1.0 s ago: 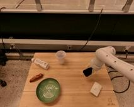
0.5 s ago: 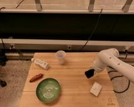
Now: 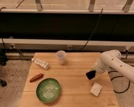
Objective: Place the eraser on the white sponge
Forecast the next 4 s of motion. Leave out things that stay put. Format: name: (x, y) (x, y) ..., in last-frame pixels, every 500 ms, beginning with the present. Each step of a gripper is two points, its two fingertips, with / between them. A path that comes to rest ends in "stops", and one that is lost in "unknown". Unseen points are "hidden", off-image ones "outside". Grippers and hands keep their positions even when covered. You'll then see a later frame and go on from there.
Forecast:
black eraser: (91, 75) (92, 76) (93, 78) (94, 79) (95, 81) (95, 83) (96, 84) stops
robot's right gripper: (93, 75)/(92, 74) (94, 76)/(94, 76) (95, 78)/(95, 77) (96, 80)/(96, 79) (97, 81)/(96, 81) (97, 83)/(96, 82) (98, 84)/(97, 83) (100, 87)/(95, 80) (102, 89)/(94, 79)

